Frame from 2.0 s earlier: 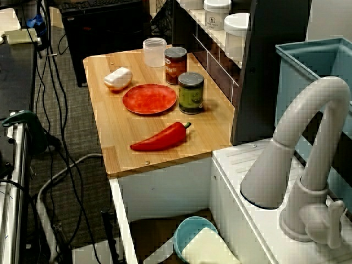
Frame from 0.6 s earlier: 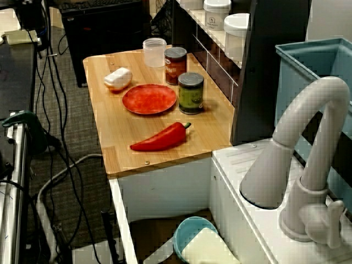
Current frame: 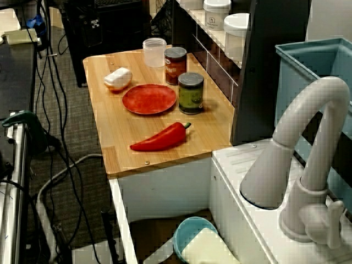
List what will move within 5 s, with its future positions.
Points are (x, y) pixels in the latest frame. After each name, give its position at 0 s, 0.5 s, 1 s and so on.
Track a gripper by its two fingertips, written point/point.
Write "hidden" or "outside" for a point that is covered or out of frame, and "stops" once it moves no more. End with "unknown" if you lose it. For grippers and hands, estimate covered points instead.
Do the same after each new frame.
white and orange toy sushi: (118, 79) (118, 79) (118, 79) (118, 79) (118, 79) (118, 79) (118, 79) (117, 79) (116, 78) (115, 78) (119, 61)
black robot gripper: (88, 34)/(94, 45) (102, 43)/(110, 54) (108, 55)/(124, 66) (107, 57)/(125, 67) (106, 63)/(127, 73) (107, 71)/(127, 81) (107, 73)/(127, 82) (108, 72)/(126, 82) (108, 71)/(124, 81) (109, 70)/(123, 80) (113, 54)/(126, 64)

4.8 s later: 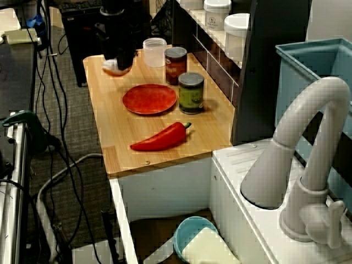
white and orange toy sushi: (117, 67) (121, 53) (125, 42) (124, 47) (122, 51) (120, 55) (121, 56) (121, 57) (120, 58) stops
black robot gripper: (111, 59)/(125, 69) (116, 47)/(129, 56) (120, 36)/(132, 45) (119, 41)/(130, 50) (118, 47)/(128, 56) (118, 52)/(127, 61) (118, 53)/(127, 62) (118, 54)/(127, 63) (118, 53)/(128, 63) stops

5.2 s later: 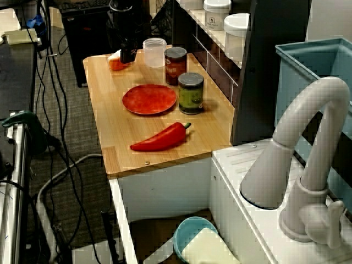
black robot gripper: (117, 50)/(128, 62) (115, 44)/(127, 55) (113, 51)/(127, 63) (115, 64)/(129, 78) (117, 78)/(132, 93) (128, 77)/(144, 92) (144, 54)/(162, 66) (155, 51)/(174, 62) (155, 51)/(173, 64) (153, 55)/(169, 70) (155, 54)/(171, 69)

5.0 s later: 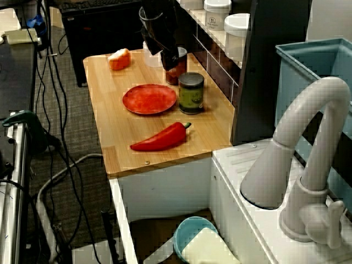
green can: (191, 94) (191, 94) (191, 94) (193, 97) (197, 101) (197, 101) (197, 101) (197, 101) (199, 105) (202, 112) (202, 112)
black robot gripper: (155, 54)/(171, 69) (157, 55)/(174, 71) (159, 62)/(176, 78) (160, 70)/(178, 85) (155, 81)/(172, 94) (154, 70)/(171, 83) (161, 67)/(179, 79) (167, 64)/(187, 75) (167, 79)/(186, 91) (158, 97)/(175, 110) (159, 92)/(176, 105)

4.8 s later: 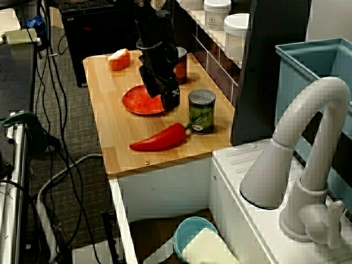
green can: (202, 112) (202, 112) (202, 112) (202, 112) (202, 112) (207, 121) (208, 123) (208, 123) (208, 123) (208, 128) (209, 135)
black robot gripper: (154, 96)/(171, 109) (165, 86)/(184, 98) (177, 76)/(196, 88) (179, 79)/(199, 91) (175, 91)/(194, 102) (168, 103)/(186, 114) (164, 102)/(181, 112) (172, 98)/(190, 108) (180, 93)/(198, 104) (177, 104)/(195, 115) (168, 119)/(184, 130)

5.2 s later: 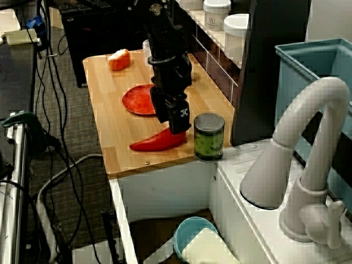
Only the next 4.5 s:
green can: (209, 137) (209, 137) (209, 137) (209, 137) (207, 162) (204, 194) (201, 226) (200, 238) stops
black robot gripper: (164, 120)/(180, 132) (162, 110)/(178, 121) (169, 109)/(187, 120) (179, 110)/(198, 122) (173, 108)/(192, 119) (164, 104)/(181, 115) (154, 101)/(171, 111) (152, 104)/(169, 115) (155, 112)/(171, 124) (157, 119)/(173, 132)

